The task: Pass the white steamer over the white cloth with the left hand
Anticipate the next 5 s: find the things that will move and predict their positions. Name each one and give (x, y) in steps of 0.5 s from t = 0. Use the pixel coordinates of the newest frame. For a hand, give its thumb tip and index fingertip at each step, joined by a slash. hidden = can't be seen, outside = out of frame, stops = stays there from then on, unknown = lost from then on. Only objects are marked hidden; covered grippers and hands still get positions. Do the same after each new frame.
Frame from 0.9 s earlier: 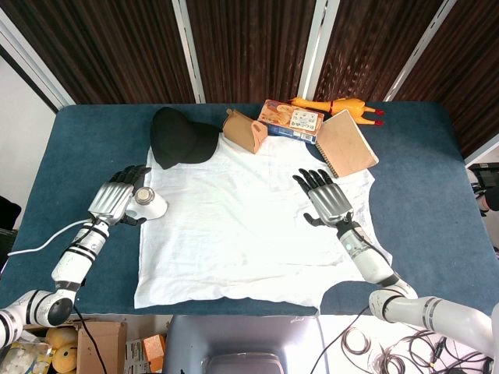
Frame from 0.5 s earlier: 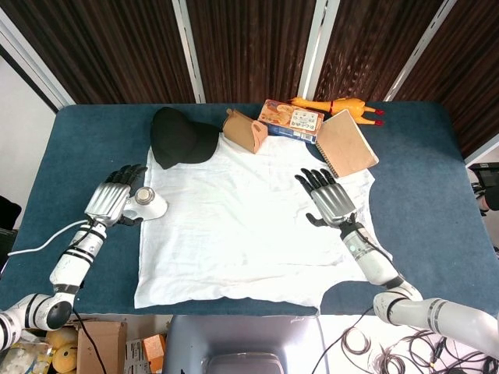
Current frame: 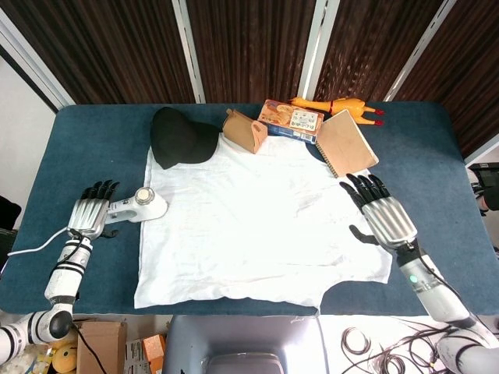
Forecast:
white handheld steamer: (131, 207) (131, 207) (131, 207) (134, 207) (139, 210) (143, 196) (180, 199) (186, 199) (183, 194) (175, 189) (197, 215)
left robot hand: (118, 231)/(119, 182) (119, 227)/(118, 189) (122, 214)/(119, 189) (128, 215)/(127, 192) (134, 219)/(135, 196) (133, 207)/(133, 181) (175, 206)/(175, 183) (182, 206)/(184, 183) (181, 202)/(181, 179) (174, 199)/(173, 175) (194, 222)/(195, 198)
right robot hand: (350, 226)/(340, 183) (366, 235)/(357, 191) (370, 233)/(362, 190) (376, 232)/(369, 188) (381, 232)/(375, 188) (385, 232)/(379, 189) (391, 235)/(385, 192) (399, 237)/(394, 193) (402, 238)/(398, 194) (398, 240)/(393, 196) (395, 242)/(390, 199)

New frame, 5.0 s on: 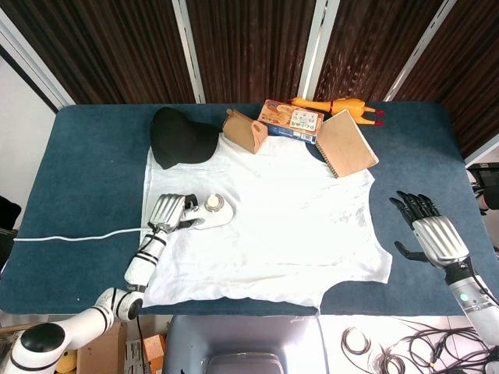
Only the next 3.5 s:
white handheld steamer: (197, 215) (201, 238) (175, 215) (161, 199) (137, 206) (138, 214) (142, 215) (143, 215)
left robot hand: (194, 222)/(195, 198) (196, 245)/(200, 221) (172, 223)/(173, 198) (158, 207)/(156, 182) (130, 214)/(130, 189) (133, 222)/(134, 197) (141, 228)/(142, 188) (122, 247)/(121, 198)
right robot hand: (395, 242)/(390, 199) (391, 244)/(384, 201) (393, 243)/(388, 200) (393, 244)/(387, 201) (390, 245)/(384, 203) (387, 246)/(379, 204) (388, 248)/(380, 206) (397, 257)/(391, 213)

